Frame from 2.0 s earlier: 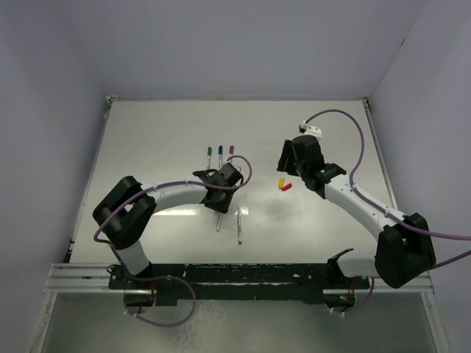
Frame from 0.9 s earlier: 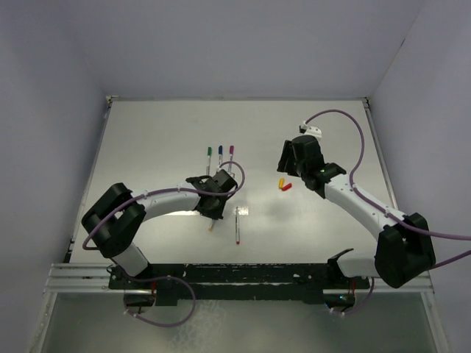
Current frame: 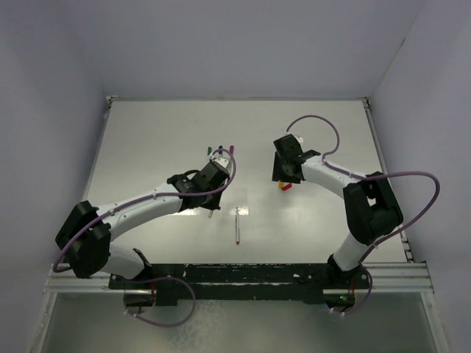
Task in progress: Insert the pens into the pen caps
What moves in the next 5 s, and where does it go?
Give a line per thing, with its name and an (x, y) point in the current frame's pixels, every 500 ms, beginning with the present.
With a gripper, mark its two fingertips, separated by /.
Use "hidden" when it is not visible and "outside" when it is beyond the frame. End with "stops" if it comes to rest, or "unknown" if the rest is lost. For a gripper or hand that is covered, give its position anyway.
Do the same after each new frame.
white pen with yellow end: (218, 200) (221, 192) (224, 190) (223, 191) (222, 191) (226, 187) (239, 178) (253, 166) (262, 157) stops
yellow pen cap: (281, 183) (281, 183) (281, 183) (281, 183) (280, 183) (274, 170) (266, 143) (266, 135) (266, 130) stops
robot's left gripper: (215, 203)/(215, 203) (221, 195)/(221, 195) (224, 194)/(224, 194) (223, 193)/(223, 193) (221, 195)/(221, 195) (222, 193)/(222, 193) (241, 179)/(241, 179) (259, 163)/(259, 163) (263, 163)/(263, 163) stops
robot's right gripper: (277, 178)/(289, 180) (277, 181)/(286, 182) (276, 178)/(282, 179) (277, 179)/(282, 180) (280, 181)/(280, 181) (274, 177)/(274, 177) (267, 131)/(267, 131) (267, 131)/(267, 131) (267, 127)/(267, 127) stops

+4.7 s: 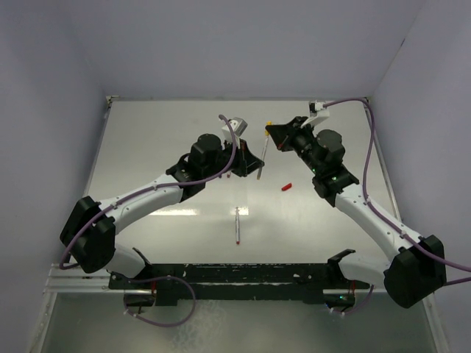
white pen with yellow end: (263, 157) (262, 156) (262, 155) (259, 155) (256, 156) (252, 156) (248, 154) (235, 147) (240, 155) (243, 165) (247, 166)
yellow pen cap: (268, 129) (267, 129) (267, 130) (262, 132) (257, 134) (252, 135) (246, 135) (234, 128) (242, 139) (247, 151) (251, 153)
robot's left gripper: (263, 163)/(263, 163) (263, 162)/(263, 162) (262, 161)/(262, 161) (260, 156)/(260, 156) (256, 157)/(256, 157) (251, 155)/(251, 155) (249, 155)/(249, 155) (237, 150)/(237, 150) (241, 159)/(241, 159) (244, 168)/(244, 168) (241, 166)/(246, 166)
robot's right gripper: (269, 125)/(269, 125) (269, 126)/(269, 126) (268, 127)/(268, 127) (263, 131)/(263, 131) (255, 135)/(255, 135) (252, 135)/(252, 135) (247, 136)/(247, 136) (243, 149)/(252, 146) (257, 134)/(268, 132) (269, 144)/(281, 144) (278, 152)/(290, 154)

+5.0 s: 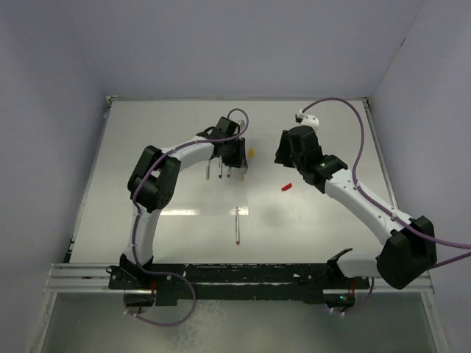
white pen with red end: (238, 225) (238, 225) (238, 225) (238, 225) (237, 225) (233, 224) (233, 224) (233, 221) (227, 211) (223, 210) (222, 210)
robot's left gripper: (241, 166)/(246, 166) (238, 167)/(244, 167) (226, 201)/(237, 205) (231, 210)/(243, 216) (227, 222)/(239, 229) (224, 226)/(234, 232) (231, 228)/(232, 228) (234, 227)/(234, 227) (225, 212)/(225, 212) (221, 211)/(221, 211) (220, 211)/(220, 211)
robot's right gripper: (278, 152)/(290, 154) (282, 164)/(293, 167) (286, 176)/(297, 180) (290, 177)/(300, 181) (291, 176)/(301, 180) (290, 175)/(301, 179) (291, 176)/(302, 180) (291, 182)/(301, 185) (286, 194)/(297, 197) (283, 183)/(293, 188) (282, 181)/(292, 185)

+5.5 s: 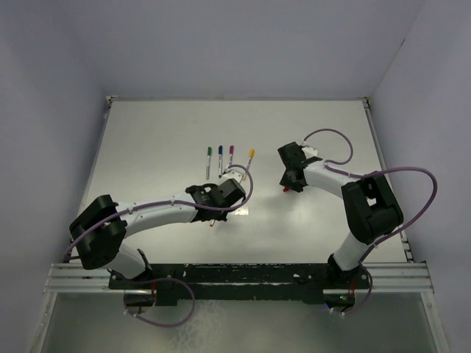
white pen with red end: (222, 210) (223, 209) (232, 198) (245, 181) (256, 175) (255, 174) (255, 171) (253, 169) (252, 168) (252, 166) (251, 164)
red pen cap: (287, 188) (289, 188) (283, 167) (274, 139) (263, 137) (259, 141) (258, 142) (256, 140) (256, 142) (253, 147) (251, 145)
robot's left gripper: (219, 211)/(219, 211) (220, 209)/(220, 209) (232, 199)/(232, 199) (243, 182)/(243, 183) (258, 178)/(258, 178) (256, 177)/(256, 177) (255, 174)/(255, 174) (254, 173)/(254, 173) (253, 171)/(253, 171) (254, 168)/(254, 168) (251, 163)/(251, 163)
robot's right gripper: (286, 185)/(292, 188) (289, 187)/(289, 187) (283, 164)/(283, 164) (276, 134)/(276, 134) (262, 135)/(262, 135) (259, 138)/(259, 138) (258, 139)/(258, 139) (257, 138)/(257, 138) (255, 140)/(255, 140) (252, 147)/(252, 147) (250, 144)/(250, 144)

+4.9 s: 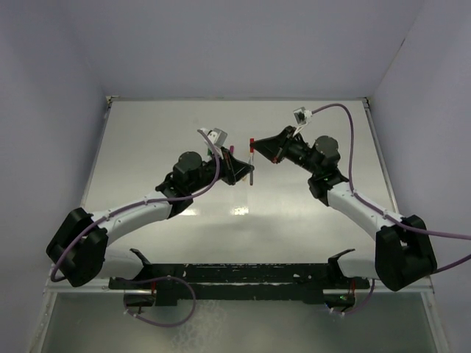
white pen with red end: (252, 164) (249, 163) (247, 160) (245, 156) (244, 151) (247, 158) (242, 161) (239, 163) stops
red pen cap: (252, 146) (250, 144) (248, 143) (248, 138) (247, 133) (249, 144) (245, 145) (243, 149) stops
robot's left gripper: (252, 165)/(252, 165) (249, 162)/(249, 162) (245, 162)/(245, 162) (242, 161)/(242, 161) (245, 151)/(246, 151) (249, 161)/(250, 161) (243, 162)/(243, 162) (236, 163)/(239, 163) (235, 162)/(241, 163) (239, 144)/(245, 144) (191, 157)/(200, 156)
robot's right gripper: (251, 145)/(251, 145) (249, 146)/(249, 146) (243, 147)/(243, 147) (244, 145)/(244, 145) (256, 139)/(261, 138) (289, 136)/(295, 137) (290, 140)/(296, 141) (286, 144)/(291, 145) (285, 144)/(290, 145) (288, 143)/(294, 144) (341, 153)/(348, 157)

